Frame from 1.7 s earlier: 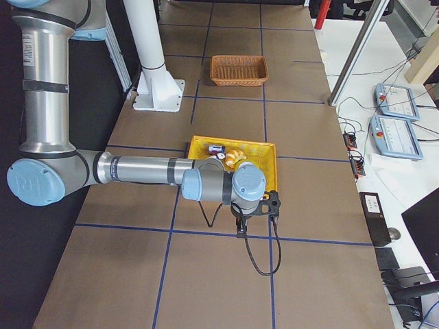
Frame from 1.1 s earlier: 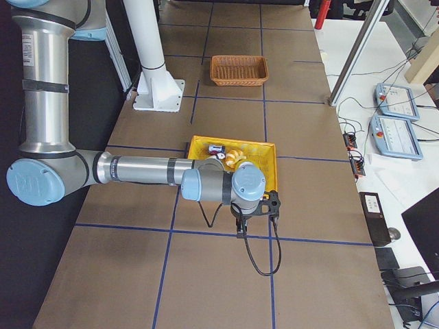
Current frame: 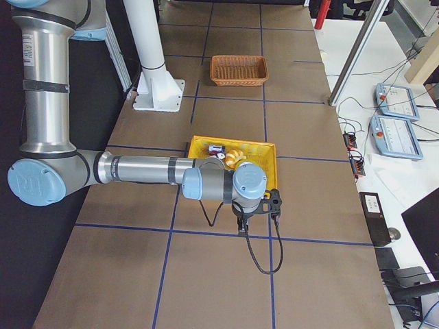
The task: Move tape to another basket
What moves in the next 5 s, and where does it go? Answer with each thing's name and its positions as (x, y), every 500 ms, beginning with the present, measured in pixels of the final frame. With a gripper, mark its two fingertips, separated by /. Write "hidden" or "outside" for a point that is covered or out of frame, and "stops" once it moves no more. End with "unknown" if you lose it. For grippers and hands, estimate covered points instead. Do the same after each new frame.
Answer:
yellow tape roll: (246, 173) (246, 173) (246, 173) (246, 173) (246, 173) (246, 173) (246, 173) (246, 173) (246, 173) (249, 157) (253, 138)
robot's right gripper: (242, 205)/(242, 230) (251, 194)/(253, 218) (269, 165)/(273, 185) (265, 156)/(266, 175) (257, 158)/(257, 176) (251, 165)/(251, 182) (247, 171)/(247, 187) (244, 174)/(244, 190) (244, 180)/(244, 187) (249, 175)/(249, 179) (254, 152)/(254, 156)

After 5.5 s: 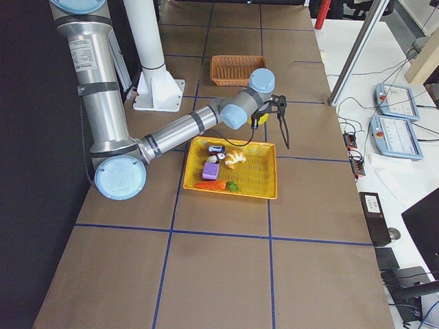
yellow tape roll: (257, 117) (248, 92) (239, 68) (226, 49) (217, 40) (212, 37) (207, 33) (205, 31) (206, 30) (208, 29) (210, 29)
robot's left gripper: (250, 3)/(249, 7) (245, 23)/(246, 24) (241, 28)/(245, 24) (230, 29)/(235, 19) (221, 27)/(228, 11) (216, 26)/(224, 9) (213, 28)/(221, 11) (211, 29)/(219, 12) (212, 29)/(218, 15) (215, 22)/(215, 22) (213, 21)/(213, 21)
robot's right gripper: (254, 122)/(254, 126) (249, 92)/(248, 96) (239, 76)/(238, 80) (223, 59)/(222, 63) (215, 45)/(214, 49) (210, 41)/(209, 45) (205, 40)/(204, 44) (202, 39)/(201, 43) (202, 38)/(201, 43) (204, 33)/(200, 49) (205, 32)/(200, 50)

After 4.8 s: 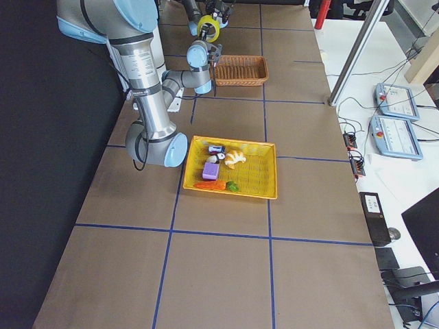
yellow tape roll: (209, 29) (213, 30) (218, 31) (223, 35) (231, 43) (235, 51) (235, 61) (236, 70) stops
robot's left gripper: (214, 21)/(214, 21) (213, 20)/(213, 20) (220, 24)/(220, 24) (228, 33)/(228, 33) (235, 44)/(235, 44) (238, 55)/(238, 55) (235, 67)/(235, 67) (237, 71)/(237, 71) (243, 59)/(243, 66) (256, 37)/(254, 45) (258, 20)/(255, 27)
robot's right gripper: (204, 32)/(200, 50) (206, 32)/(201, 49) (221, 41)/(217, 59) (244, 60)/(242, 79) (260, 93)/(262, 110) (265, 120)/(271, 136) (262, 143)/(270, 160) (259, 155)/(267, 174) (257, 160)/(265, 180) (253, 177)/(260, 198) (243, 201)/(249, 224)

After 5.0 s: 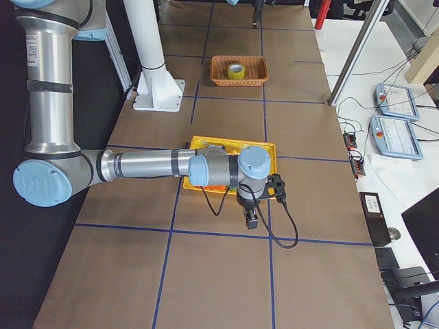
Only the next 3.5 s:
robot's left gripper: (258, 21)/(255, 28) (256, 9)/(253, 14) outside/(254, 5) outside outside stops
robot's right gripper: (244, 200)/(249, 224) (241, 205)/(246, 229) (238, 209)/(239, 234) (237, 206)/(238, 232) stops

